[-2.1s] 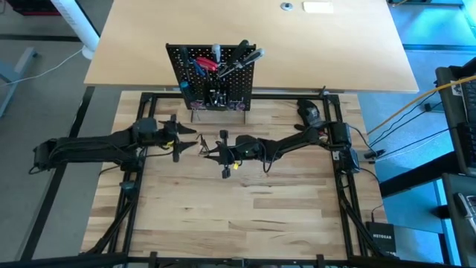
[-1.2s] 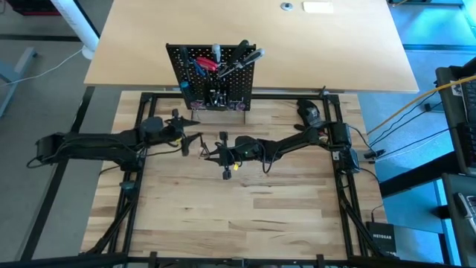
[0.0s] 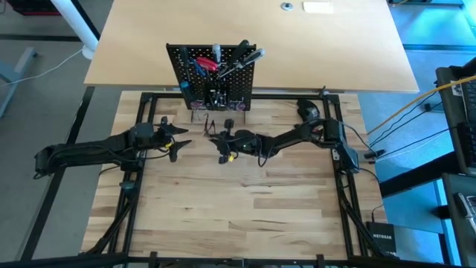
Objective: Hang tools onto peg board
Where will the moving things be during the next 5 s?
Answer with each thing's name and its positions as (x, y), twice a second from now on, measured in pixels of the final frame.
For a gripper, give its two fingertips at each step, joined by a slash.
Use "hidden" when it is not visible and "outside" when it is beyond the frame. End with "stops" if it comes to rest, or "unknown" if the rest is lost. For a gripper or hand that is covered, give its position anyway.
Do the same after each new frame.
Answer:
clear safety glasses: (208, 127) (212, 119) (212, 117) (209, 117) (211, 117) (212, 115) (211, 114) stops
robot's right gripper: (208, 137)/(209, 135) (213, 128)/(213, 127) (214, 127)/(215, 125) (213, 124)/(213, 122) (214, 127)/(214, 125) (214, 123)/(214, 122) (215, 121)/(215, 120) (216, 126)/(217, 124) (215, 124)/(218, 119) stops

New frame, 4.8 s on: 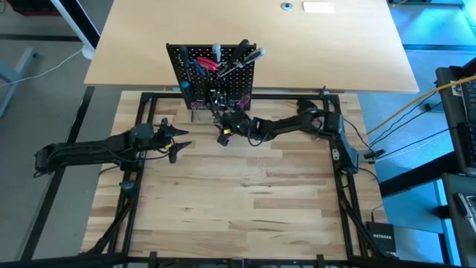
robot's left gripper: (188, 133)/(191, 142) (188, 133)/(191, 142) (189, 133)/(191, 142) (189, 133)/(191, 142) (189, 133)/(191, 142) (189, 133)/(191, 142) (189, 132)/(191, 141) (181, 135)/(182, 140) (181, 143)/(181, 143) stops
robot's right gripper: (215, 124)/(219, 117) (216, 126)/(219, 119) (216, 123)/(217, 120) (215, 119)/(215, 119) (218, 113)/(219, 113) (219, 125)/(221, 121) (223, 140)/(226, 134) (236, 143)/(237, 140) (260, 145)/(260, 145) (279, 145)/(279, 145) (285, 145)/(285, 145)

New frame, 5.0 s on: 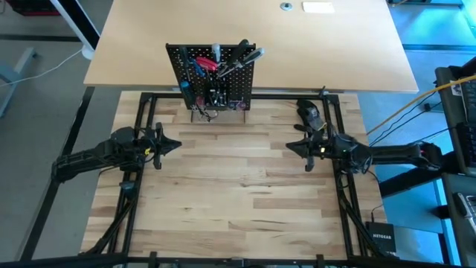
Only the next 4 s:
robot's right gripper: (285, 145)/(285, 145) (295, 142)/(295, 142) (295, 140)/(295, 140) (293, 150)/(293, 150) stops

